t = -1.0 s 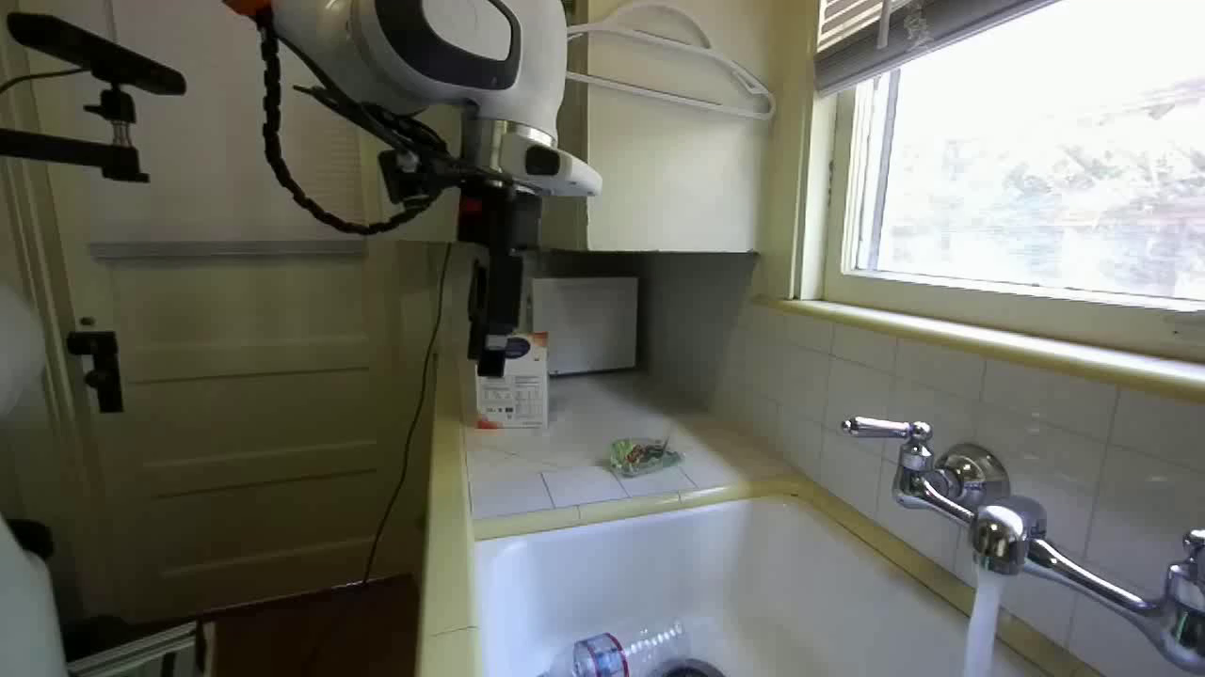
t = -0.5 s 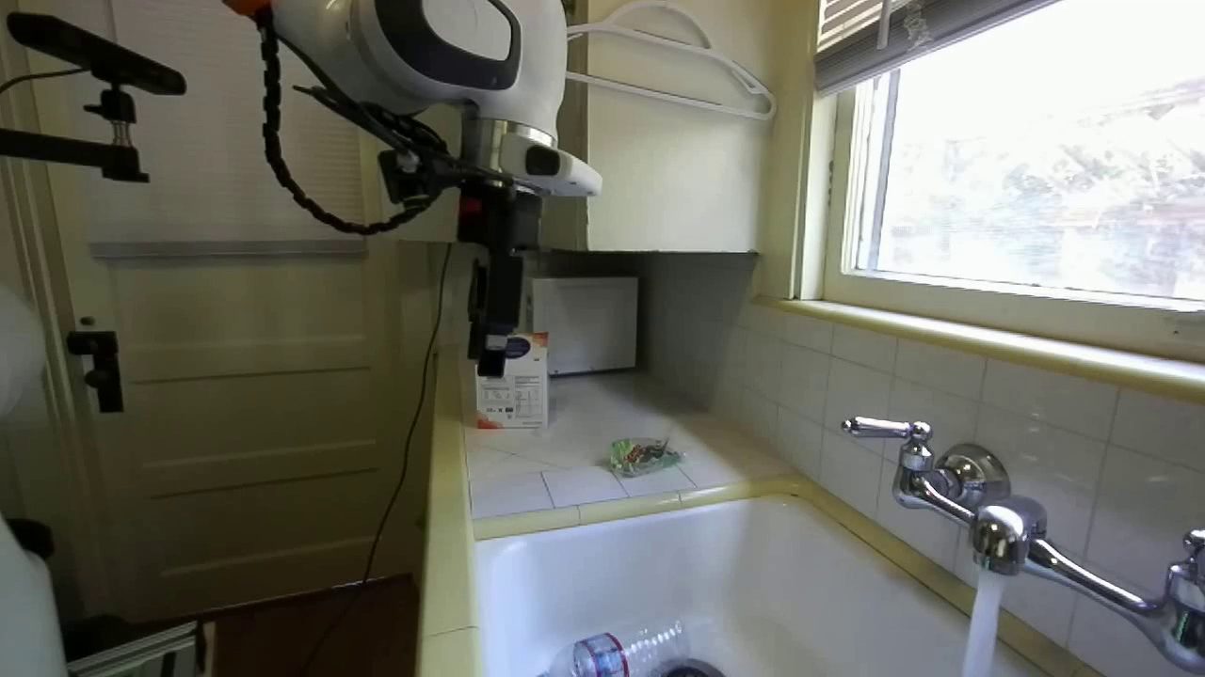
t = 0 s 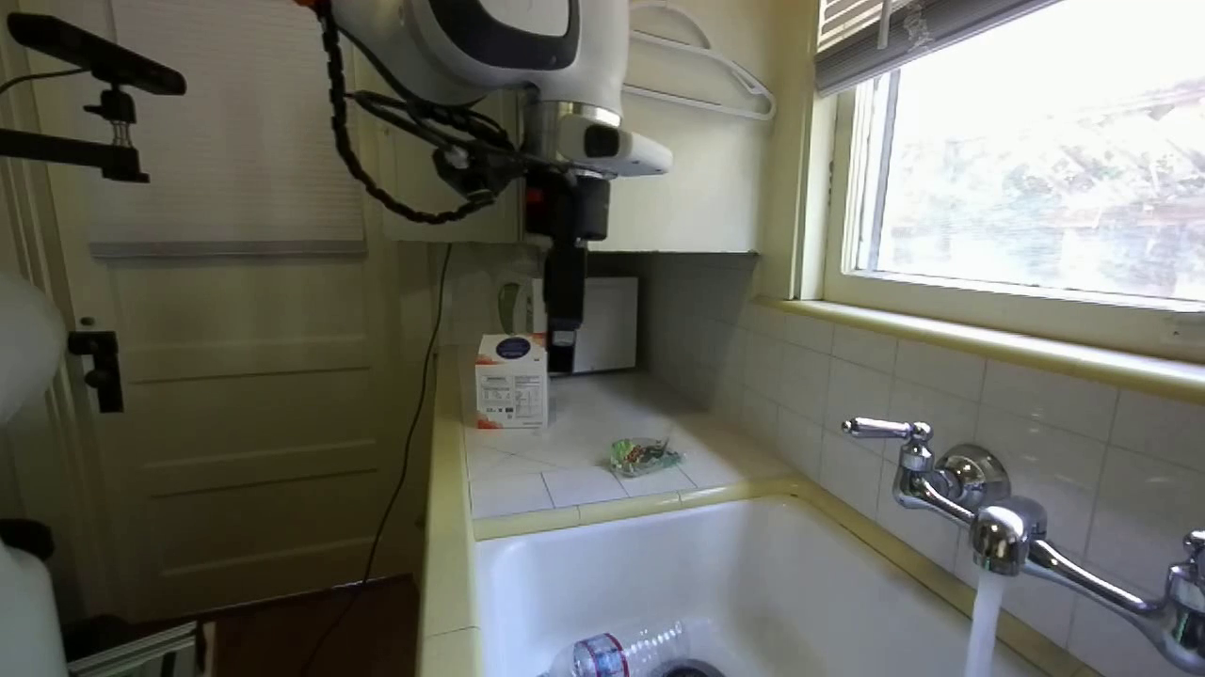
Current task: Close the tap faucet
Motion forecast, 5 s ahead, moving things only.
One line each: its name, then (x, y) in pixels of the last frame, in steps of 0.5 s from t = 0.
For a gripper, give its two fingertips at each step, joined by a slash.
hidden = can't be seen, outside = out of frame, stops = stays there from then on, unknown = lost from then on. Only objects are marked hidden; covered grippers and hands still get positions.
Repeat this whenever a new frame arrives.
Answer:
gripper: (560, 372)/(555, 354) (724, 377)/(722, 358) (896, 373)/(894, 368) (1037, 433)/(1037, 433) (1091, 479)/(1091, 479) (1101, 484)/(1101, 483) (1131, 548)/(1131, 547) (1175, 602)/(1175, 602) (1176, 602)/(1176, 602) (1186, 605)/(1186, 605) (1191, 608)/(1191, 607)

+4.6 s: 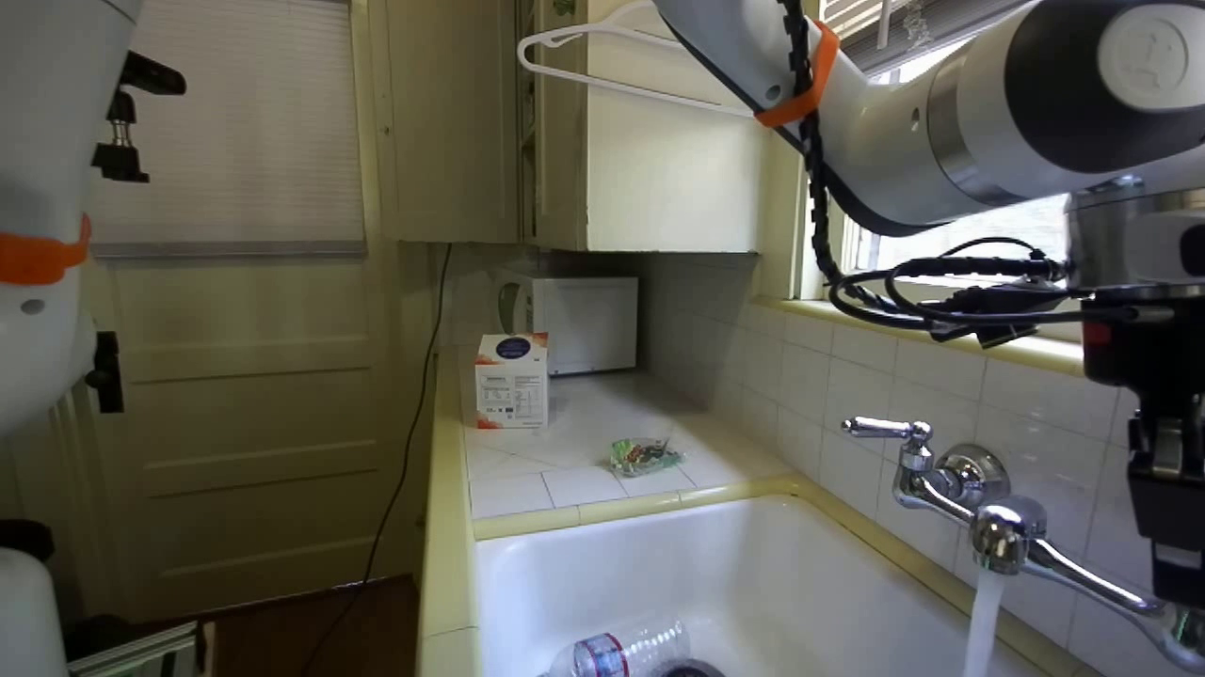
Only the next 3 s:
gripper: (1187, 606)/(1187, 605) (1196, 610)/(1196, 609) outside (1049, 467)/(1048, 467) (962, 342)/(946, 334) (943, 271)/(874, 260) (972, 287)/(877, 268)

